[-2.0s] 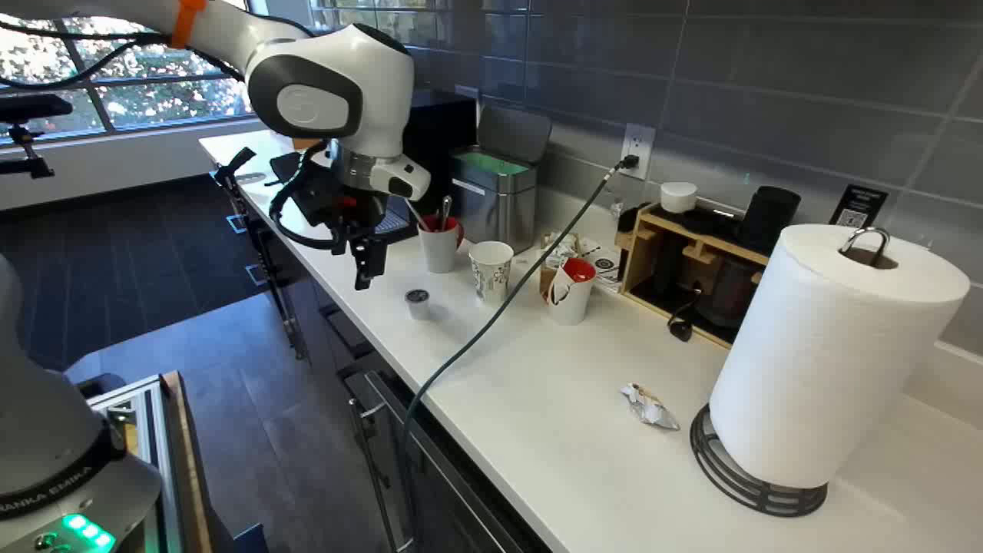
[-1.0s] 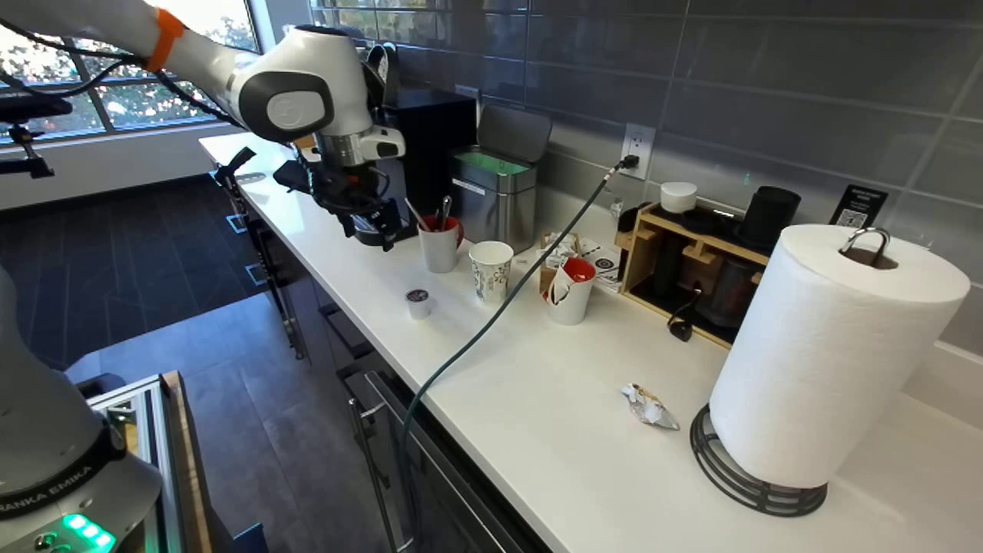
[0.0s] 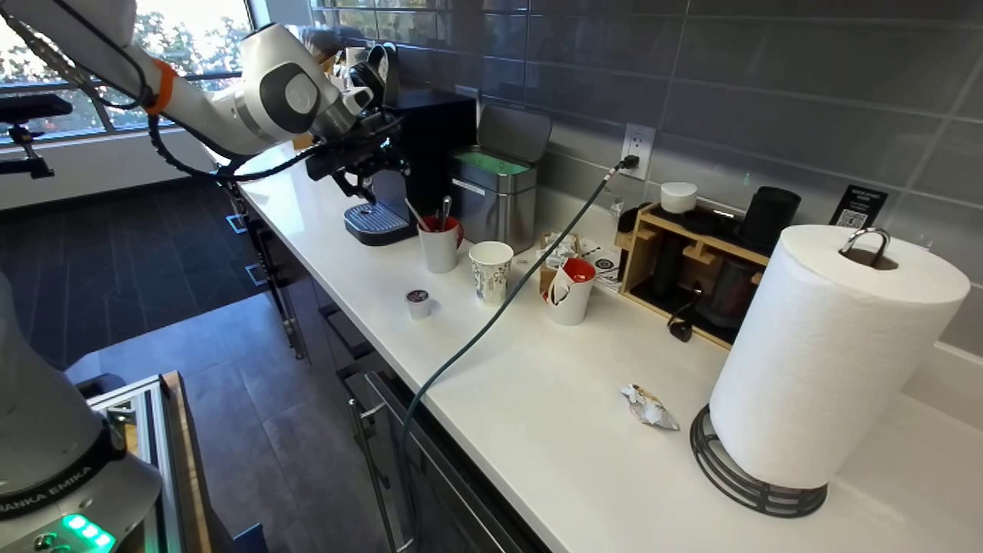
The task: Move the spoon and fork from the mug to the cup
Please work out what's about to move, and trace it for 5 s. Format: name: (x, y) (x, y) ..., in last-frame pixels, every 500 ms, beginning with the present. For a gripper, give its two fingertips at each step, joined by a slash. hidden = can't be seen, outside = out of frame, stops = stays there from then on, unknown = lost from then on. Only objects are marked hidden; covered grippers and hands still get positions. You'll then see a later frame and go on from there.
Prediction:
white plastic utensil: (425, 229) (425, 229) (427, 229) (423, 215) (428, 148) (451, 147) (478, 191) (479, 228) (479, 248) (478, 253) (478, 257)
gripper: (410, 184)/(376, 203) (423, 193)/(400, 207) (417, 203)/(413, 206) (405, 191)/(404, 191) (409, 97)/(408, 97) (423, 97)/(422, 97) (464, 161)/(463, 161) (469, 192)/(469, 192) (469, 222)/(468, 222) (474, 219)/(459, 217) (443, 178)/(408, 178)

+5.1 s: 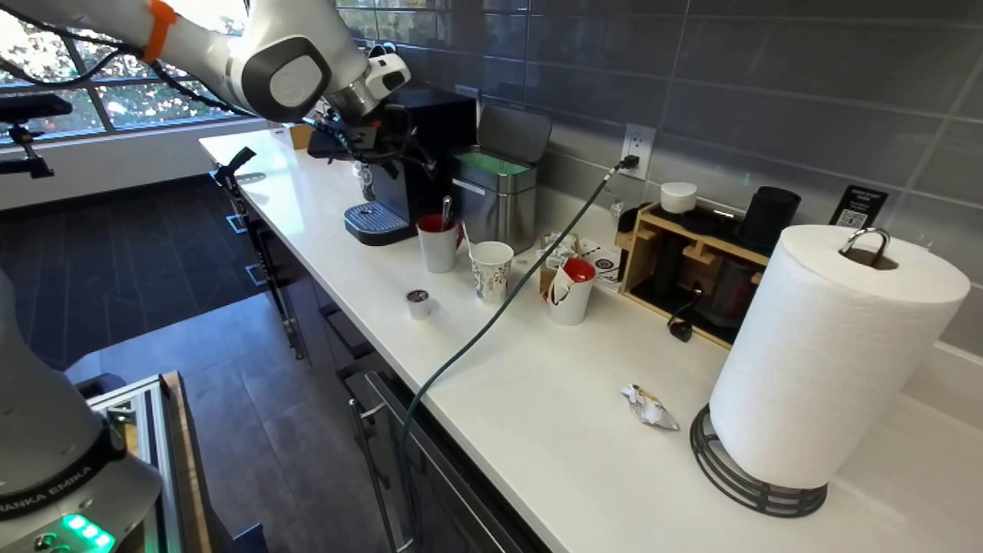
dark metal utensil: (442, 229) (442, 229) (442, 229) (442, 229) (442, 229) (442, 229) (442, 229) (442, 228) (442, 210) (451, 164) (499, 149)
gripper: (436, 176)/(400, 178) (439, 195)/(406, 193) (439, 206)/(407, 194) (457, 204)/(429, 196) (464, 219)/(446, 214) (456, 213)/(438, 209) (463, 213)/(451, 210) (461, 217)/(458, 216) (450, 202)/(447, 201) (457, 136)/(454, 136) (509, 110)/(506, 109)

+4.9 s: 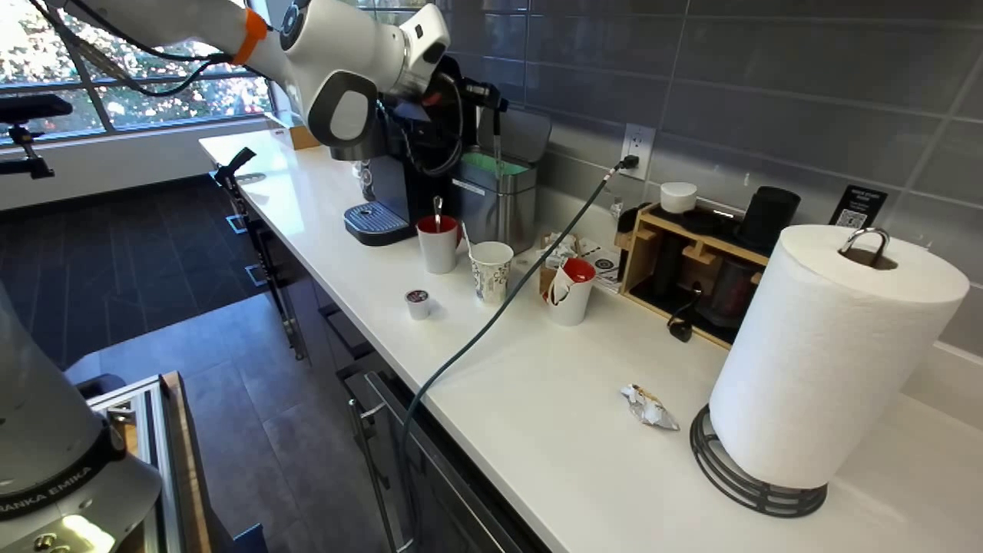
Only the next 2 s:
white plastic utensil: (478, 258) (478, 258) (478, 258) (495, 260) (502, 259)
dark metal utensil: (498, 144) (510, 180) (515, 215) (500, 248) (492, 263)
gripper: (503, 106)/(500, 106) (523, 145)/(520, 144) (532, 179)/(529, 177) (522, 197)/(519, 195) (523, 197)/(506, 189)

